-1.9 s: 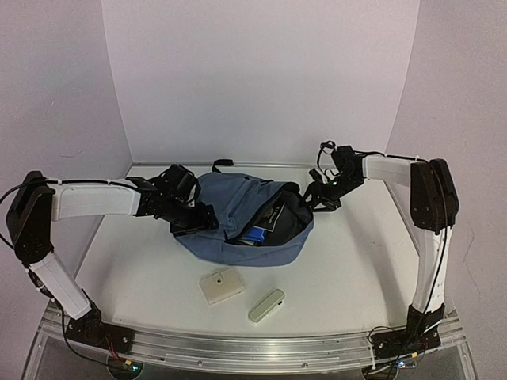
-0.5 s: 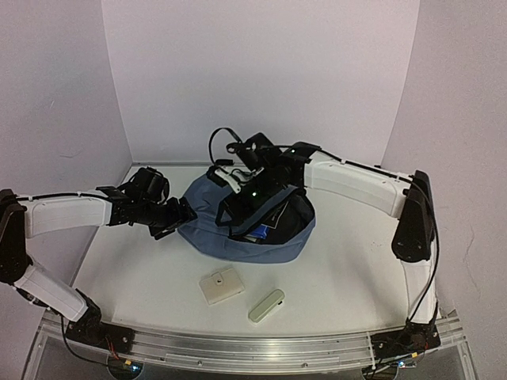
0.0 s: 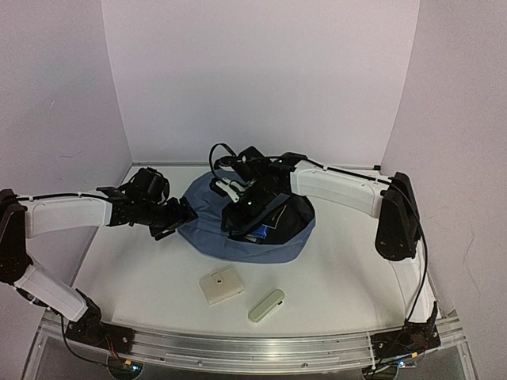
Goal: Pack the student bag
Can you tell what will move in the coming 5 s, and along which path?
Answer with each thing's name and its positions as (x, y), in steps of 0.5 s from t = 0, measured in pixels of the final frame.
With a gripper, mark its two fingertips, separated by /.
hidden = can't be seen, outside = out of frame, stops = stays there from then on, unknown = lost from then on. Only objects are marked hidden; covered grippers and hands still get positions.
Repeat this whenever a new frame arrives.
robot's left gripper: (174, 229)/(196, 216) (178, 232)/(198, 221) (189, 225)/(194, 222) (178, 220)/(179, 219) (174, 234)/(184, 223) (189, 230)/(194, 224) (183, 220)/(183, 220) (175, 209)/(176, 208) (171, 194)/(186, 187) (207, 227)/(220, 240) (248, 226)/(254, 243)
robot's right gripper: (223, 230)/(232, 223) (227, 229)/(227, 229) (233, 240)/(233, 240) (246, 243)/(246, 243) (244, 239)/(244, 239) (241, 240)/(241, 240) (260, 246)/(260, 246) (281, 244)/(281, 244) (265, 239)/(265, 239) (273, 226)/(273, 226) (273, 228)/(273, 228)

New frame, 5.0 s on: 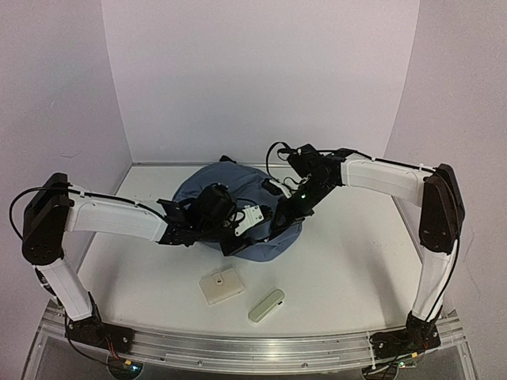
blue backpack: (239, 211) (239, 211) (235, 212) (234, 214) (235, 214) (234, 215) (231, 218) (230, 220) (230, 220) (230, 220) (227, 224)
beige wallet: (222, 286) (222, 286) (222, 286) (222, 286) (222, 286) (220, 288) (214, 294) (213, 294) (213, 294) (212, 294) (207, 298)
robot's left gripper: (248, 226)/(254, 243) (254, 238)/(257, 247) (240, 244)/(240, 245) (231, 237)/(237, 256) (264, 240)/(269, 258) (259, 244)/(259, 245) (235, 252)/(236, 253) (254, 241)/(260, 261) (273, 238)/(278, 256) (272, 242)/(272, 243) (258, 243)/(258, 244)
robot's right gripper: (273, 228)/(273, 228) (275, 226)/(275, 226) (293, 222)/(293, 222) (292, 221)/(292, 221) (285, 223)/(285, 223) (294, 216)/(294, 216) (302, 209)/(302, 209) (281, 216)/(281, 216) (281, 212)/(281, 212) (281, 214)/(281, 214) (283, 204)/(283, 204)

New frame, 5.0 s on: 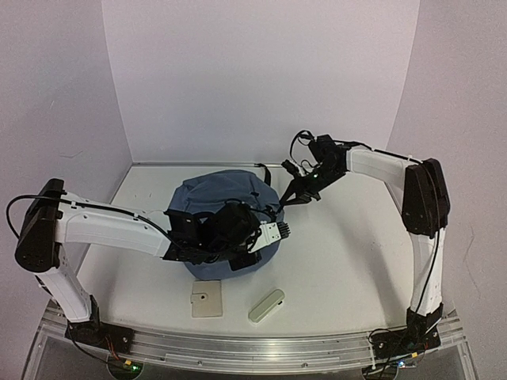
blue backpack: (227, 224) (227, 225) (226, 226) (225, 226) (224, 227) (224, 228) (225, 229) (232, 227) (257, 224) stops
robot's left gripper: (258, 243)/(258, 244) (254, 243)/(254, 245) (272, 218)/(287, 238) (271, 229)/(278, 236) (269, 230)/(270, 230) (268, 232)/(268, 232) (267, 243)/(267, 243) (271, 230)/(276, 236) (222, 210)/(237, 217) (207, 214)/(231, 214) (218, 225)/(226, 222)
robot's right gripper: (283, 203)/(283, 203) (278, 206)/(278, 206) (274, 206)/(274, 206) (275, 207)/(275, 207) (275, 207)/(275, 207) (274, 203)/(274, 203) (280, 204)/(280, 204) (281, 198)/(281, 198) (314, 208)/(319, 209) (309, 202)/(323, 205) (286, 231)/(298, 233)

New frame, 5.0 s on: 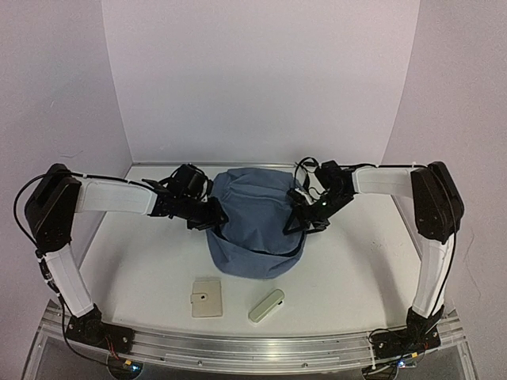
blue backpack: (257, 222) (258, 213) (259, 213) (261, 213) (264, 215) (267, 219) stops
robot's left gripper: (219, 222)/(226, 219) (201, 192)/(217, 185) (190, 227)/(210, 218) (202, 230)/(211, 225) (212, 197)/(219, 192) (197, 192)/(211, 184) (192, 211)/(207, 201) (199, 212)/(214, 203) (219, 209)/(233, 209) (235, 209)/(246, 217) (249, 218)/(252, 221)
robot's right gripper: (284, 233)/(296, 234) (253, 226)/(265, 223) (303, 171)/(320, 171) (302, 201)/(312, 203) (298, 237)/(308, 238) (295, 207)/(306, 203) (264, 236)/(271, 230) (263, 233)/(267, 230) (263, 222)/(263, 222) (267, 216)/(267, 216) (271, 214)/(271, 214)

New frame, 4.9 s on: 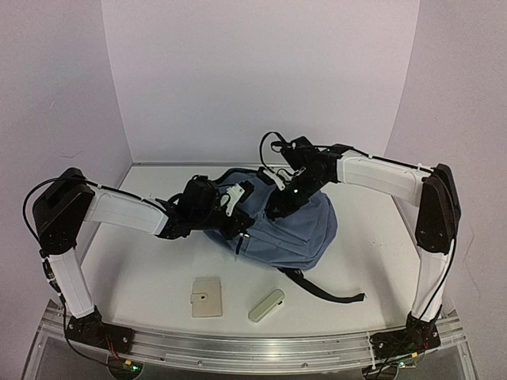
robot's left gripper: (248, 217)/(253, 223) (249, 219)/(249, 220) (245, 218)/(255, 230) (258, 212)/(265, 218) (255, 219)/(256, 220) (261, 220)/(262, 220) (266, 222)/(276, 227) (239, 221)/(261, 230) (245, 285)/(263, 304) (261, 295)/(281, 315) (267, 307)/(276, 316)
robot's right gripper: (270, 215)/(270, 215) (277, 205)/(277, 205) (277, 209)/(277, 209) (276, 209)/(276, 209) (286, 182)/(286, 182) (285, 176)/(285, 176) (282, 173)/(294, 170) (294, 161)/(315, 156) (299, 192)/(320, 189) (307, 184)/(330, 180) (311, 178)/(336, 176)

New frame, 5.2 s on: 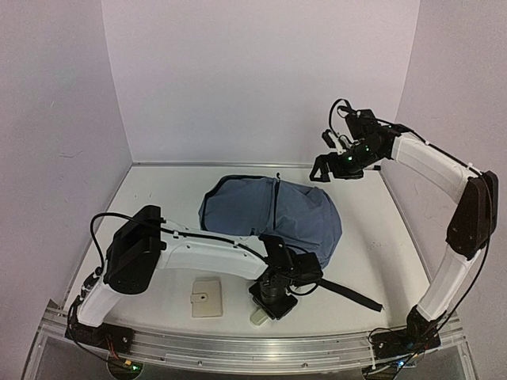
pale green oblong case: (268, 308) (258, 293) (251, 265) (244, 236) (245, 215) (253, 200) (265, 190) (276, 198) (283, 201) (281, 201) (276, 203)
robot's left gripper: (268, 308)/(275, 315) (261, 288)/(269, 294) (245, 219)/(254, 221) (242, 219)/(251, 221) (241, 218)/(250, 219) (241, 203)/(249, 203) (268, 183)/(275, 181) (280, 199)/(285, 195) (287, 201)/(291, 196) (283, 203)/(292, 191) (271, 208)/(282, 196)
robot's right gripper: (311, 178)/(335, 176) (308, 178)/(331, 177) (293, 184)/(312, 185) (273, 206)/(290, 203) (276, 211)/(284, 208) (291, 197)/(291, 197) (294, 198)/(294, 198) (293, 194)/(293, 194) stops

